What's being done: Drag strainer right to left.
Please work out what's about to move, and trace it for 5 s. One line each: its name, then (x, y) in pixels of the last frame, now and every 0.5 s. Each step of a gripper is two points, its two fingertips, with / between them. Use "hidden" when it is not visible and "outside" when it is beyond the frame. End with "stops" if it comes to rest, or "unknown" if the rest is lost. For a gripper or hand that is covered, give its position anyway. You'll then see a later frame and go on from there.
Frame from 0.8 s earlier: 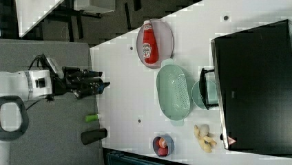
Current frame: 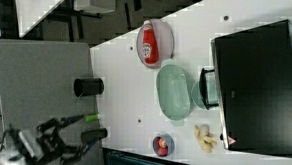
green oval strainer: (174, 93) (174, 93) (173, 93) (171, 93) (170, 93) (163, 94) (153, 96) (143, 98) (134, 98) (129, 97) (124, 96)
robot gripper: (84, 116)/(99, 139) (135, 102)/(144, 122) (160, 95)/(166, 113) (163, 93)/(168, 111) (167, 90)/(170, 108) (163, 90)/(165, 107) (151, 92)/(152, 109) (142, 94)/(144, 110) (135, 95)/(136, 110) (129, 94)/(131, 108) (124, 93)/(125, 107)

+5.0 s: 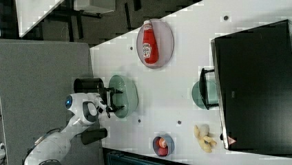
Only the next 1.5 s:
green oval strainer: (123, 96) (122, 98) (120, 100) (120, 101)
robot gripper: (123, 93)/(125, 107) (121, 92)/(123, 106) (119, 91)/(122, 105) (117, 90)/(121, 104)

